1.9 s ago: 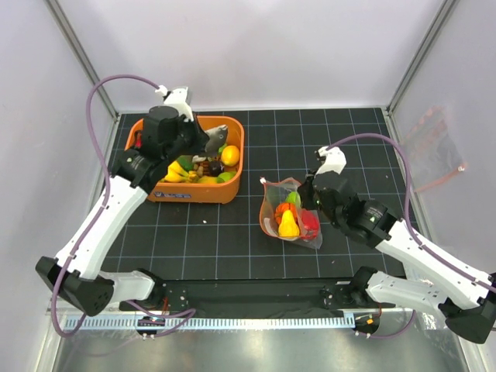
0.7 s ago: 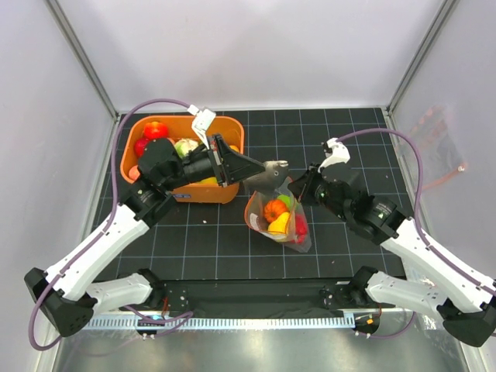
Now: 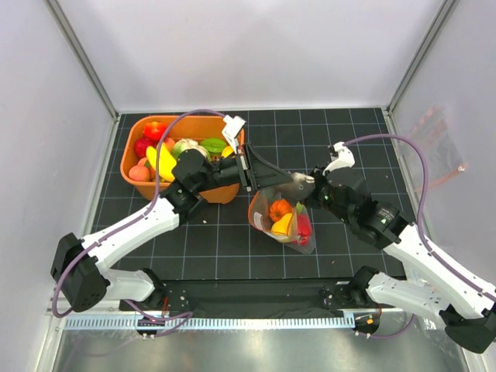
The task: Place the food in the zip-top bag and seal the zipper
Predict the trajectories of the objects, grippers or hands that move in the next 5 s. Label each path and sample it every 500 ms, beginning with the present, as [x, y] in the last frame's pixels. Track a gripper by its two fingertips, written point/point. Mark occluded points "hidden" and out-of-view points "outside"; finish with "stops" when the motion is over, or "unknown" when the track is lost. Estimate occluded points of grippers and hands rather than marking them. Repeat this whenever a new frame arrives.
clear zip-top bag with orange zipper: [283, 218] [283, 213] [296, 214] [294, 215] [299, 216] [295, 212] [288, 201] [282, 195] [282, 199] [286, 202] [300, 203]
grey toy fish: [290, 188] [296, 198] [290, 203] [282, 217] [287, 226] [287, 221] [283, 210] [273, 205] [276, 210] [287, 215] [301, 215]
robot's left gripper: [292, 176]/[292, 176] [297, 190]/[297, 190] [293, 197]/[293, 197] [286, 197]/[286, 197] [265, 187]/[283, 194] [269, 220]/[274, 222] [286, 193]/[286, 193] [275, 192]/[275, 192] [276, 188]/[276, 188] [275, 189]/[275, 189] [277, 186]/[277, 186]
robot's right gripper: [293, 186]/[293, 186] [301, 184]/[301, 184] [307, 186]/[307, 186] [308, 187]/[308, 187] [308, 187]/[308, 187] [308, 188]/[308, 188] [310, 192]/[310, 192] [315, 173]/[315, 173] [315, 185]/[321, 185] [302, 184]/[316, 181] [319, 181]/[319, 181]

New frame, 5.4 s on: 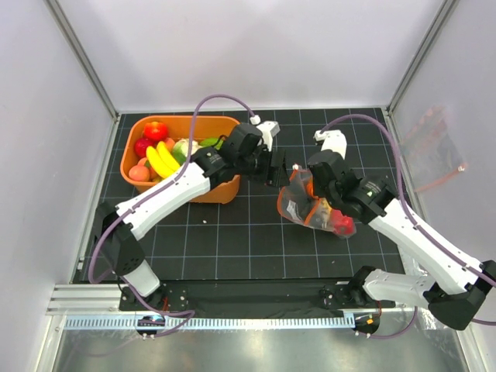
robot's left gripper: [270, 177]/[288, 182] [205, 137]/[228, 135] [203, 153]/[228, 156] [207, 145]/[231, 146] [205, 160]/[228, 159] [209, 164]/[215, 163] [207, 139]/[209, 139] [182, 151]/[207, 147] [139, 132]/[166, 123] [145, 142]/[165, 137] [151, 142]/[171, 135]

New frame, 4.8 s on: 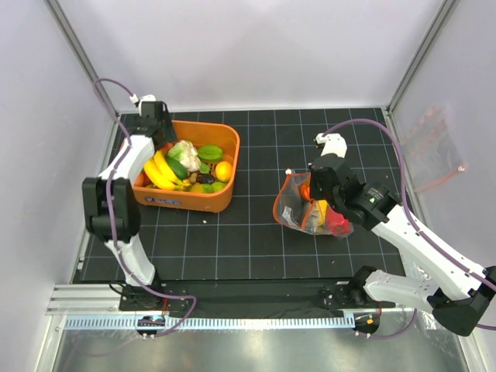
clear zip-top bag with orange zipper: [311, 205] [302, 204] [291, 203] [285, 201] [287, 199] [293, 199] [292, 200] [293, 200] [294, 200] [283, 195] [285, 199]
grey toy fish: [309, 218] [300, 217] [288, 216] [281, 215] [283, 214] [289, 215] [289, 215] [288, 215] [289, 215] [280, 209] [282, 217]
red toy tomato: hidden hidden [234, 149] [271, 172] [281, 188] [288, 193] [285, 199] [283, 200] [283, 200] [277, 186] [282, 189]
robot's left gripper: [149, 144]/[168, 137] [177, 135]/[197, 129] [238, 158]/[257, 162] [265, 177]/[283, 183] [275, 188]/[293, 197] [280, 197]/[298, 206] [275, 192]/[297, 204] [260, 186]/[284, 196] [260, 184]/[275, 187] [263, 180]/[263, 180] [276, 176]/[276, 176]
robot's right gripper: [313, 182]/[313, 182] [308, 182]/[308, 182] [295, 175]/[295, 175] [294, 173]/[295, 173] [297, 171]/[298, 171] [300, 171]/[300, 171] [301, 172]/[302, 172] [303, 172]/[303, 172] [304, 172]/[304, 172] [300, 174]/[301, 174] [279, 182]/[280, 182]

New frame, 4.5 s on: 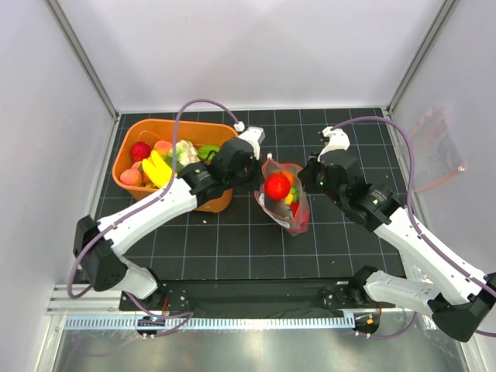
clear zip-top bag with orange zipper: [283, 195] [285, 199] [275, 201] [273, 200] [271, 199] [270, 198] [267, 197] [269, 198] [253, 208] [238, 218] [232, 228]
grey toy fish: [280, 209] [282, 217] [273, 217] [264, 216] [261, 216] [259, 215] [256, 214] [255, 215] [239, 223] [222, 228] [213, 233]
red toy tomato: [277, 186] [282, 189] [279, 191] [279, 192] [278, 193] [277, 193] [275, 190] [275, 192] [262, 204] [246, 215] [240, 226]
robot's left gripper: [263, 179]/[263, 179] [276, 176]/[276, 176] [280, 174]/[280, 174] [283, 175]/[285, 175] [282, 173]/[287, 173] [273, 169]/[292, 170] [271, 171]/[288, 171] [278, 173]/[278, 173] [265, 183]/[265, 184] [242, 202]/[242, 202] [241, 211]/[241, 211]
robot's right gripper: [300, 174]/[300, 174] [279, 182]/[280, 182] [270, 191]/[275, 189] [270, 193]/[285, 190] [264, 192]/[283, 189] [271, 184]/[287, 183] [289, 179]/[304, 180] [304, 173]/[320, 173] [294, 184]/[309, 181] [278, 197]/[290, 188] [274, 207]/[280, 196]

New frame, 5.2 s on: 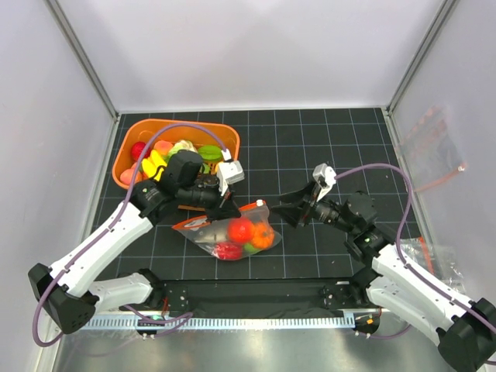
clear zip-top bag with orange zipper: [233, 232] [233, 233] [235, 236] [236, 237] [237, 237] [237, 238] [237, 238] [239, 238] [266, 224] [310, 210] [310, 205]
grey toy fish: [212, 234] [213, 235] [216, 233] [217, 232] [219, 232] [219, 232] [219, 232] [219, 232] [253, 234] [294, 222] [293, 215]
red toy tomato: [241, 230] [242, 233] [243, 236] [243, 237] [244, 238] [244, 239] [244, 239] [245, 237] [277, 219] [319, 203] [319, 199]
robot's left gripper: [241, 214]/[241, 214] [242, 217]/[242, 217] [241, 207]/[245, 220] [264, 201]/[267, 216] [259, 208]/[261, 223] [261, 206]/[262, 221] [264, 210]/[264, 219] [264, 214]/[264, 215] [263, 209]/[263, 210] [261, 209]/[261, 211] [261, 202]/[261, 203]
robot's right gripper: [271, 208]/[277, 197] [258, 218]/[260, 213] [259, 217]/[259, 217] [261, 217]/[261, 217] [262, 219]/[262, 219] [262, 220]/[262, 220] [262, 221]/[262, 221] [264, 218]/[264, 218] [294, 197]/[294, 197] [348, 180]/[348, 180] [352, 179]/[352, 179]

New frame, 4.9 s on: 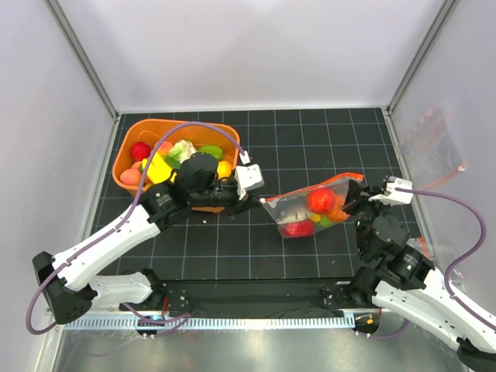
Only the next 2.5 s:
clear zip-top bag with orange zipper: [312, 206] [293, 197] [264, 185] [252, 177] stops
grey toy fish: [295, 215] [280, 211] [256, 203] [246, 196] stops
red toy tomato: [321, 200] [303, 192] [270, 179] [256, 171] [251, 170] [250, 170]
robot's left gripper: [261, 202]/[261, 203] [247, 201]/[248, 202] [227, 201]/[228, 202] [194, 190]/[222, 194] [198, 200]/[223, 201] [207, 219]/[227, 224]
robot's right gripper: [353, 179]/[353, 179] [325, 165]/[325, 165] [285, 148]/[285, 148] [255, 141]/[282, 138] [300, 168]/[329, 168] [314, 203]/[340, 206]

